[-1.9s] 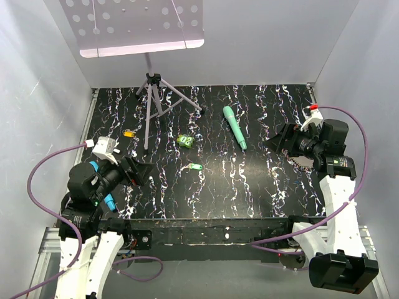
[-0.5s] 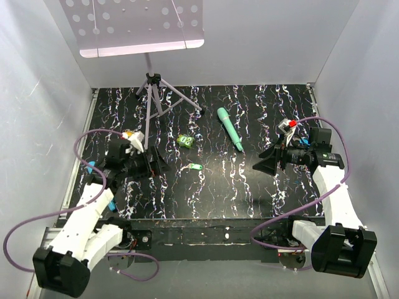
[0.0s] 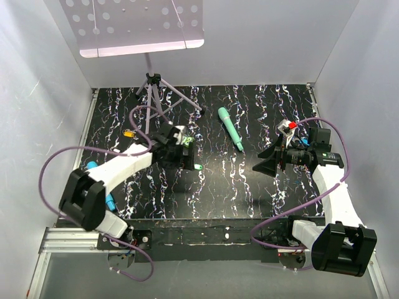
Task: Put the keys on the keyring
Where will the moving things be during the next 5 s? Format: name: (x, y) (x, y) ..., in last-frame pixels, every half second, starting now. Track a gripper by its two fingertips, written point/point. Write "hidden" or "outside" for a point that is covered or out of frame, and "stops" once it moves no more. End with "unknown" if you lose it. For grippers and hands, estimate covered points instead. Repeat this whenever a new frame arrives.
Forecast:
key with green tag: (195, 166) (195, 166) (195, 166) (195, 167) (196, 167) (193, 172) (192, 177) (199, 182) (207, 194) (209, 198) (211, 198)
robot's left gripper: (173, 168)/(194, 169) (190, 164)/(197, 167) (190, 164)/(195, 166) (191, 164)/(195, 166) (192, 165)/(193, 165) (190, 161)/(190, 162) (187, 171)/(188, 172) (198, 177)/(198, 178) (205, 190)/(206, 191) (208, 194)/(209, 195) (209, 194)/(210, 195)
robot's right gripper: (253, 166)/(258, 155) (253, 166)/(258, 155) (253, 166)/(258, 155) (253, 166)/(258, 155) (253, 167)/(257, 156) (252, 168)/(257, 157) (252, 172)/(253, 157) (241, 193)/(234, 174) (237, 196)/(230, 178) stops

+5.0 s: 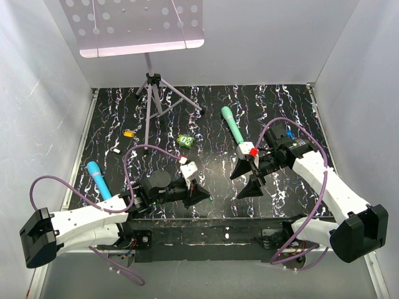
key with green tag: (211, 198) (211, 199) (213, 198) (213, 197) (215, 196) (216, 195) (216, 194) (216, 194) (216, 193) (216, 194) (219, 194)
robot's left gripper: (210, 194)/(210, 195) (210, 195)/(210, 196) (211, 194)/(212, 195) (211, 194)/(212, 195) (214, 192)/(214, 193) (215, 191)/(216, 192) (214, 191)/(215, 192) (214, 190)/(214, 191) (214, 190)/(215, 191) (214, 189)/(215, 190) (206, 181)/(214, 196)
robot's right gripper: (236, 197)/(230, 179) (239, 197)/(233, 179) (239, 196)/(232, 177) (237, 194)/(230, 176) (228, 193)/(221, 180) (222, 192)/(218, 183) (220, 193)/(217, 187) (218, 193)/(216, 188) (217, 193)/(215, 190) (216, 191)/(216, 191) (218, 191)/(218, 191)

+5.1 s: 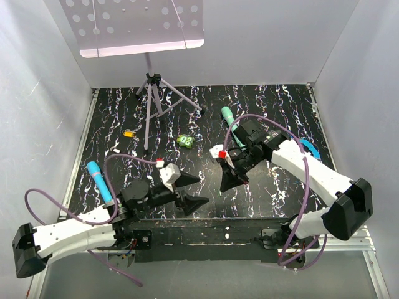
key with green tag: (220, 194) (224, 199) (223, 199) (223, 199) (223, 199) (222, 199) (215, 198) (200, 203) (202, 203) (209, 194) (210, 190)
robot's left gripper: (200, 180)/(209, 198) (204, 186)/(212, 205) (215, 189)/(218, 199) (219, 191)/(221, 198) (220, 192)/(221, 196) (221, 194)/(221, 195) (215, 194)/(215, 195) (198, 200)/(198, 202) (200, 201)/(200, 202) (207, 189)/(208, 190) (208, 185)/(208, 187)
robot's right gripper: (220, 191)/(220, 191) (224, 196)/(224, 196) (224, 196)/(224, 196) (223, 196)/(223, 196) (223, 196)/(223, 196) (222, 196)/(222, 196) (223, 193)/(217, 182) (237, 189)/(232, 177) (237, 192)/(230, 179) (225, 197)/(218, 187) (216, 191)/(212, 184)

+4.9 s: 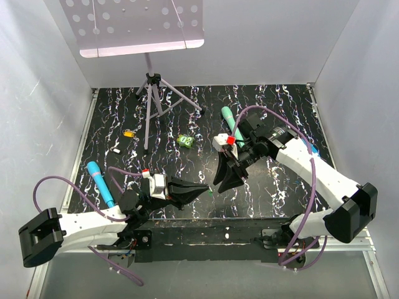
key with green tag: (210, 190) (211, 188) (210, 188) (210, 188) (209, 188) (207, 188) (216, 193) (225, 200) (225, 202) stops
robot's left gripper: (208, 185)/(208, 187) (208, 183)/(208, 184) (208, 183)/(208, 184) (207, 182)/(208, 183) (207, 182)/(208, 183) (204, 180)/(206, 186) (180, 171)/(190, 189) (192, 186)/(205, 199) (200, 190)/(210, 201) (210, 193)/(217, 199) (217, 194)/(220, 199)
robot's right gripper: (217, 191)/(213, 184) (213, 189)/(211, 185) (211, 187)/(209, 183) (211, 185)/(209, 182) (209, 185)/(208, 183) (209, 184)/(209, 184) (217, 191)/(217, 191) (226, 198)/(226, 198) stops

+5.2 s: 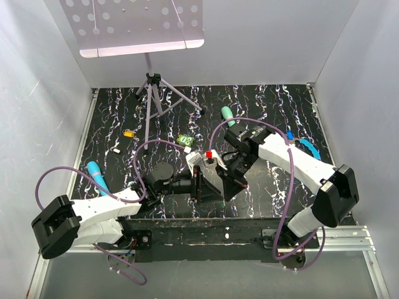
key with green tag: (224, 204) (224, 204) (224, 204) (223, 205) (223, 204) (224, 203) (223, 201) (220, 200) (212, 194) (191, 164) (196, 156)
robot's left gripper: (220, 193)/(223, 197) (223, 194)/(224, 196) (223, 193)/(224, 196) (220, 193)/(222, 197) (221, 193)/(223, 197) (221, 194)/(223, 197) (222, 196)/(223, 198) (222, 197)/(223, 197) (211, 190)/(211, 191) (190, 155)/(191, 156) (195, 147)/(195, 148)
robot's right gripper: (225, 200)/(225, 200) (226, 201)/(226, 201) (226, 202)/(226, 202) (225, 201)/(225, 201) (225, 201)/(225, 201) (225, 200)/(225, 200) (224, 198)/(224, 198) (224, 198)/(224, 198) (226, 180)/(224, 173) (216, 154)/(213, 146) (203, 146)/(202, 144)

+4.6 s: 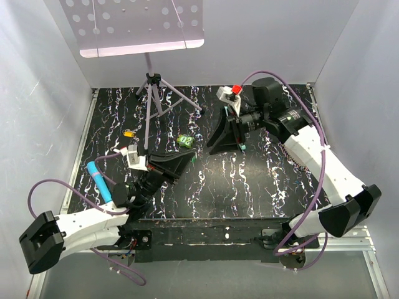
key with green tag: (194, 158) (197, 155) (198, 155) (198, 155) (198, 156) hidden hidden hidden (252, 187) (248, 186) (247, 185)
robot's left gripper: (193, 150)/(193, 151) (196, 147)/(196, 148) (196, 146)/(196, 147) (196, 147)/(197, 147) (196, 145)/(197, 148) (173, 156)/(179, 169) (171, 170)/(182, 180) (171, 172)/(182, 182) (167, 174)/(178, 184) stops
robot's right gripper: (209, 152)/(206, 145) (202, 146)/(201, 144) (199, 148)/(199, 146) (199, 147)/(199, 146) (199, 148)/(199, 148) (224, 167)/(224, 167) (258, 201)/(258, 201) (258, 193)/(258, 193) (248, 186)/(248, 186) (245, 184)/(245, 184) (243, 184)/(243, 184)

